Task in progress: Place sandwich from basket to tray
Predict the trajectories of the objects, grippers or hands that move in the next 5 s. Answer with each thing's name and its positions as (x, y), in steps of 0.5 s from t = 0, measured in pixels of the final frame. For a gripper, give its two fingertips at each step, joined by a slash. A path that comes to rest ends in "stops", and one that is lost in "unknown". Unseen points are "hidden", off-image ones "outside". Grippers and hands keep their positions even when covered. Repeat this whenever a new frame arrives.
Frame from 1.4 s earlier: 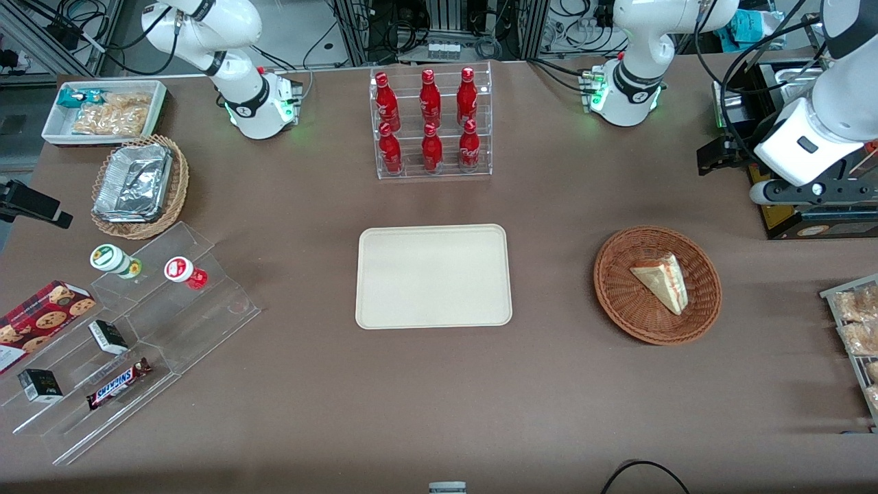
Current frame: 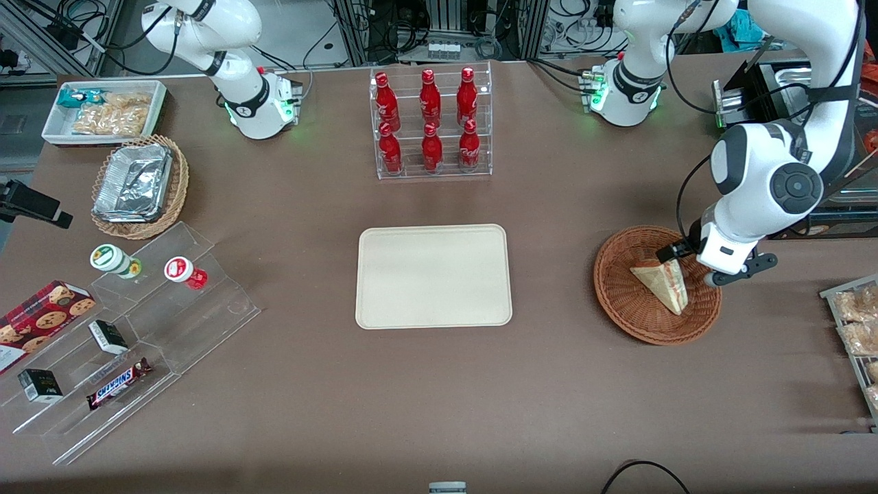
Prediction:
triangular wrapped sandwich: (663, 281) (663, 281) (662, 281) (611, 287) (522, 289) (460, 285) (440, 282) stops
gripper: (663, 259)/(700, 245) (656, 280)/(680, 257) (659, 275)/(668, 265) (615, 265)/(621, 262) (520, 268)/(526, 266) (455, 268)/(461, 267) (434, 265)/(440, 264) (417, 267)/(449, 261) (477, 265)/(517, 254) (553, 255)/(595, 247) (620, 221)/(667, 218)

